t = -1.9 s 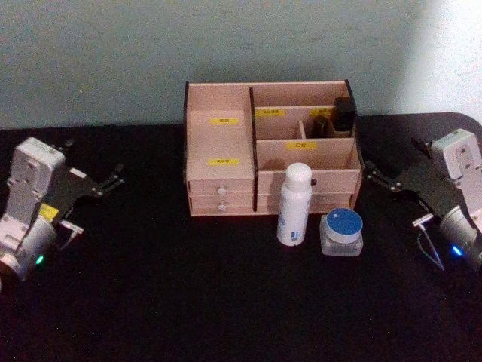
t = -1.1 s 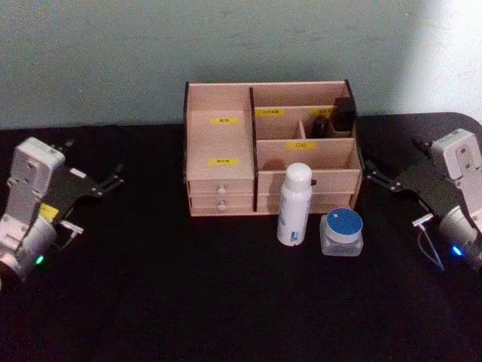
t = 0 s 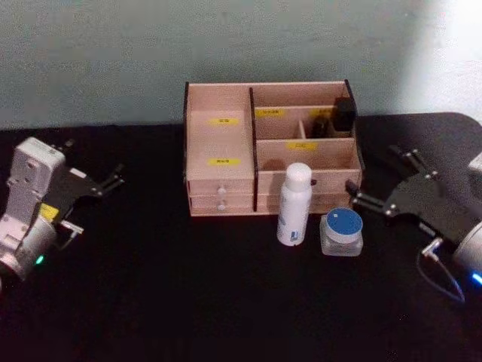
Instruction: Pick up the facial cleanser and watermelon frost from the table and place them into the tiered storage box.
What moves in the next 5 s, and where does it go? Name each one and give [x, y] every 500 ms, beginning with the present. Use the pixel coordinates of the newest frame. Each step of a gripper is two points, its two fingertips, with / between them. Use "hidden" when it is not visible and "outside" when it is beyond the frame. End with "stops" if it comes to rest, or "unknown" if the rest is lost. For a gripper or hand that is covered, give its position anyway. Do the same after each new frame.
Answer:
white cleanser bottle: [294, 204] [294, 204] [294, 204] [294, 204] [294, 204] [294, 204] [294, 204] [295, 204] [296, 201] [297, 185] [299, 147]
robot's right gripper: [352, 180]/[394, 146] [316, 216]/[351, 180] [299, 224]/[330, 189] [290, 218]/[321, 186] [283, 210]/[314, 180] [281, 208]/[312, 178] [281, 208]/[312, 179] [285, 203]/[306, 183] [287, 201]/[305, 184] [289, 185]/[307, 167] [292, 123]/[314, 107]

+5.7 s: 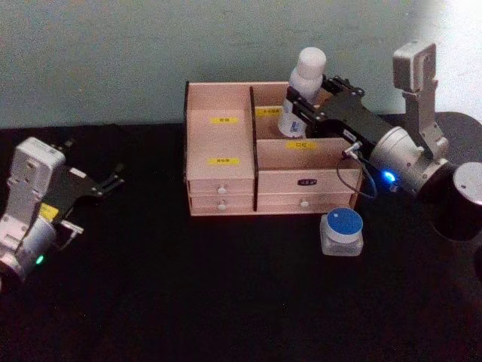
white cleanser bottle: [302, 93] [297, 99] [292, 104] [287, 110] [287, 114] stops
robot's right gripper: [293, 89]/[316, 75] [287, 87]/[309, 74] [280, 97]/[302, 84] [277, 108]/[298, 95] [277, 111]/[298, 99] [275, 113]/[301, 97] [272, 114]/[306, 93] [297, 116]/[333, 91] [339, 167]/[374, 139] [345, 222]/[377, 194] [338, 233]/[369, 206]

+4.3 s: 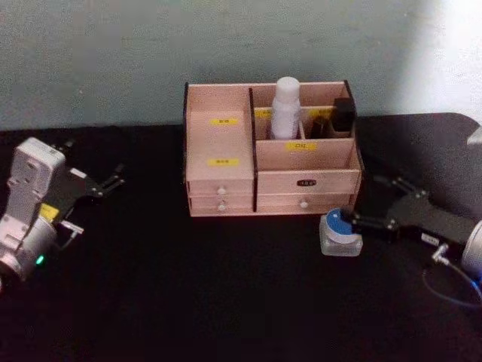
clear cream jar with blue lid: [342, 233] [342, 233] [342, 233] [342, 233] [342, 233] [342, 233] [342, 233] [341, 233] [340, 233] [336, 227] [321, 209]
robot's right gripper: [344, 209]/[377, 181] [341, 230]/[372, 202] [336, 236]/[367, 210] [336, 236]/[367, 210] [334, 236]/[365, 210] [332, 239]/[361, 212] [332, 239]/[361, 212] [335, 235]/[357, 215] [335, 234]/[356, 215] [335, 229]/[356, 210] [320, 211]/[339, 191]

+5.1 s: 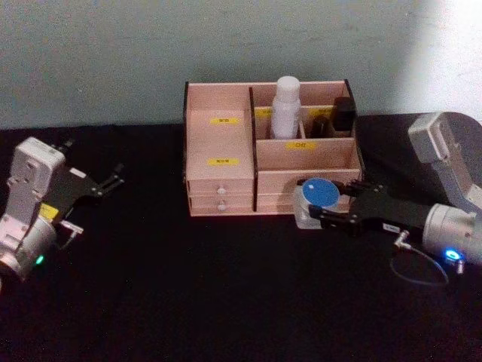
clear cream jar with blue lid: [316, 204] [281, 183] [253, 166] [238, 156] [224, 146] [217, 140] [220, 141] stops
robot's right gripper: [313, 206]/[332, 184] [278, 186]/[297, 162] [250, 169]/[269, 146] [230, 153]/[249, 131] [215, 145]/[234, 125] [212, 140]/[232, 121] [214, 140]/[234, 122] [214, 140]/[234, 123] [211, 145]/[239, 120] [217, 136]/[246, 109] [269, 164]/[295, 134]

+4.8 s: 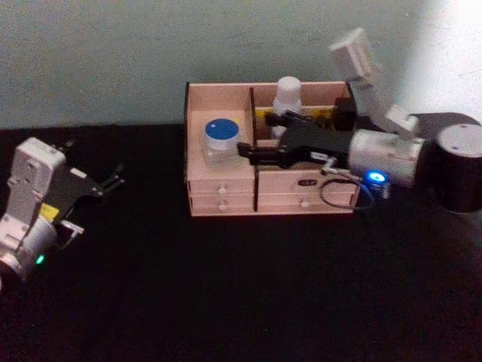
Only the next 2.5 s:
robot's right gripper: [240, 145]/[267, 116] [343, 166]/[376, 139] [414, 154]/[462, 134] [392, 179]/[437, 159] stops

